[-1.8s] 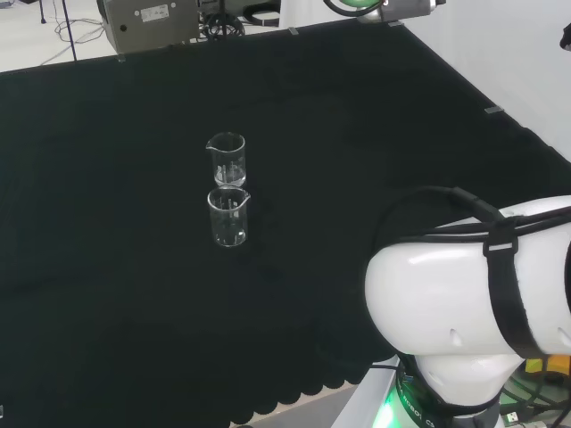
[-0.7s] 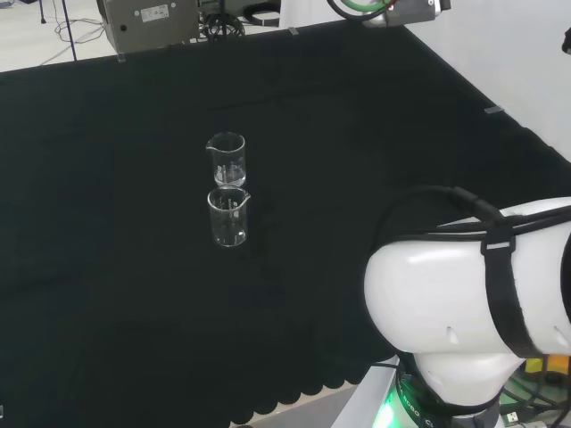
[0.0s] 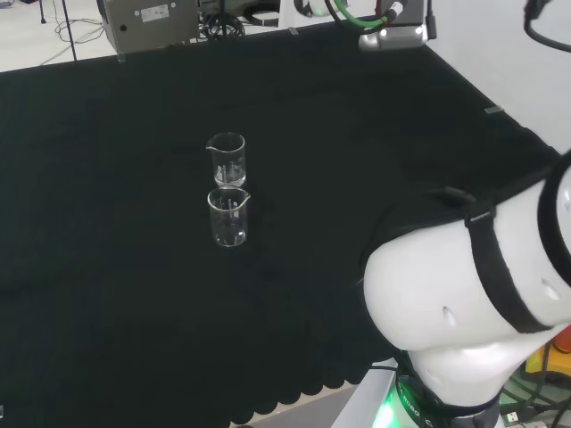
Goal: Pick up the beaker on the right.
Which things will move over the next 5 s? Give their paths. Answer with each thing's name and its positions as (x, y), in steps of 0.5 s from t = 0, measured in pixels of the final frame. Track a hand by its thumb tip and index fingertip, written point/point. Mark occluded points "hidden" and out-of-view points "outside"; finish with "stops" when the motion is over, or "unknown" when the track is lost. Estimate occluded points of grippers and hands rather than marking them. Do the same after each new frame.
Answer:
robot hand: (299, 8)/(310, 0) (288, 58)/(299, 27) (274, 86)/(283, 46) (254, 106)/(261, 67) (244, 121)/(248, 84) (241, 132)/(242, 95) (237, 144)/(235, 106) (233, 153)/(228, 115) (234, 155)/(228, 117) (234, 157)/(228, 119) (236, 160)/(229, 120)

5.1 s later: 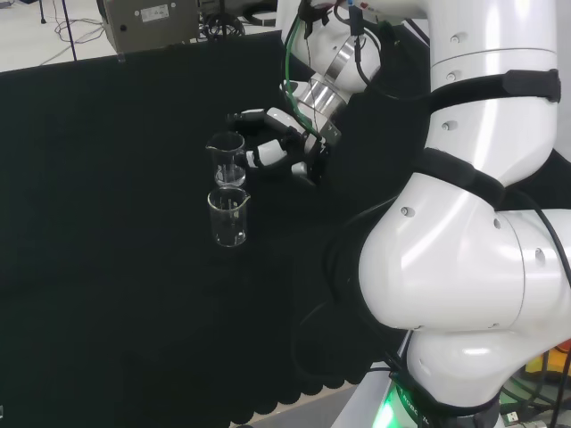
glass beaker with liquid: (228, 160) (228, 160) (228, 160) (228, 160) (228, 160) (225, 160) (223, 163) (222, 166) (220, 152) (218, 141) (215, 137)
robot hand: (237, 160)/(229, 120) (237, 162)/(226, 123) (235, 162)/(222, 123) (234, 162)/(220, 124) (230, 163)/(217, 125) (225, 166)/(212, 128) (219, 172)/(208, 138) (216, 176)/(208, 145) (212, 164)/(208, 130) (209, 152)/(206, 118) (207, 147)/(203, 113)

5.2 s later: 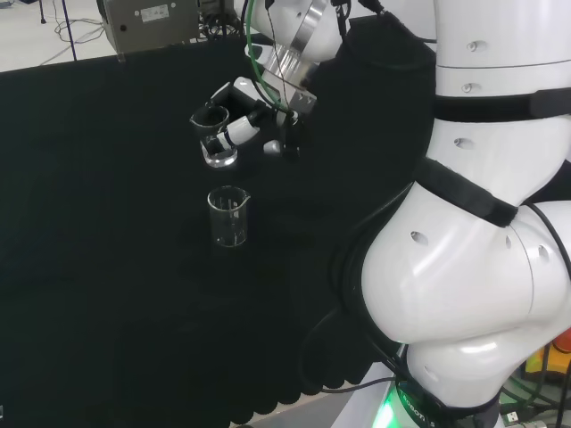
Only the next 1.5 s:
glass beaker with liquid: (214, 136) (224, 122) (248, 106) (277, 121)
robot hand: (207, 146)/(202, 112) (218, 134)/(211, 98) (241, 119)/(232, 82) (269, 133)/(260, 95)

